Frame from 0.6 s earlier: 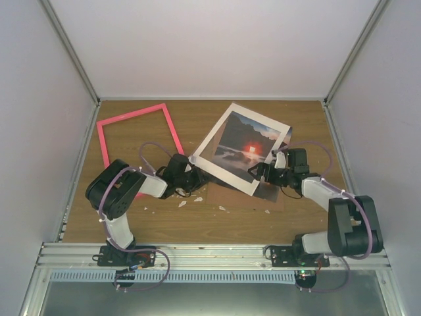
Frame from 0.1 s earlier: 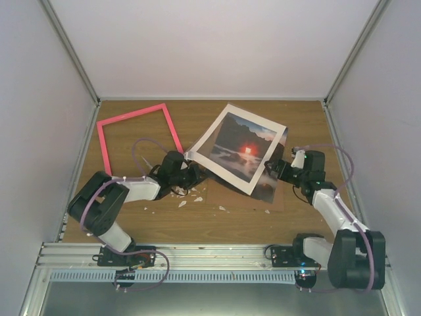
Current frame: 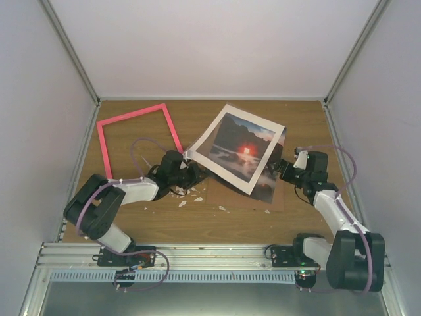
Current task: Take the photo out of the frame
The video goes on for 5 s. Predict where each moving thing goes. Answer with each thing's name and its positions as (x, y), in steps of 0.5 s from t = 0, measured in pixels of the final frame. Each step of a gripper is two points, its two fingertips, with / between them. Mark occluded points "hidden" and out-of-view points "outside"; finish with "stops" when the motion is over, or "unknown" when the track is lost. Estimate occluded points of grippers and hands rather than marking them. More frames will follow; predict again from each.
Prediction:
sunset photo: (246, 157) (241, 159) (236, 161) (233, 164) (227, 169) (221, 173) (212, 173) (194, 157) (188, 139) (205, 120) (225, 103)
white mat with clear sheet: (237, 145) (235, 142) (233, 139) (232, 140) (230, 140) (227, 139) stops
robot's left gripper: (208, 174)/(208, 174) (204, 169)/(204, 169) (203, 174)/(203, 174) (202, 172)/(202, 172) (202, 174)/(202, 174) (197, 167)/(197, 167) (185, 152)/(186, 152) (172, 133)/(173, 133) (180, 106)/(181, 106) (195, 76)/(195, 75) (208, 65)/(208, 65)
robot's right gripper: (267, 163)/(284, 170) (266, 165)/(282, 172) (260, 176)/(274, 185) (257, 182)/(269, 193) (255, 183)/(264, 194) (258, 177)/(271, 186) (255, 169)/(269, 176) (253, 168)/(268, 174) (254, 166)/(269, 171) (259, 163)/(277, 169) (265, 160)/(284, 165)

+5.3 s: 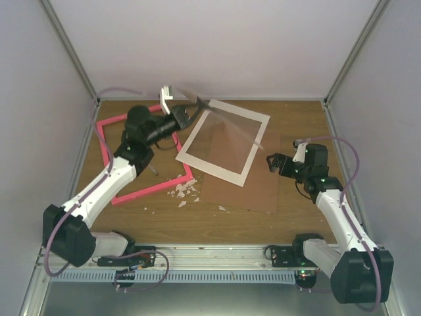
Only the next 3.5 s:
sunset photo: (222, 120) (215, 149) (225, 159) (245, 163) (242, 164) (239, 165) stops
robot's left gripper: (202, 106)/(202, 106) (194, 157)/(194, 157) (200, 172)/(200, 172) (211, 178)/(211, 178) (203, 185)/(203, 185) (205, 192)/(208, 189) (183, 187)/(194, 179) (134, 145)/(156, 136)
robot's right gripper: (267, 158)/(287, 163) (267, 159)/(287, 165) (265, 161)/(284, 166) (265, 162)/(284, 168) (265, 163)/(284, 169) (266, 163)/(285, 168) (274, 153)/(296, 159) (293, 142)/(319, 148)

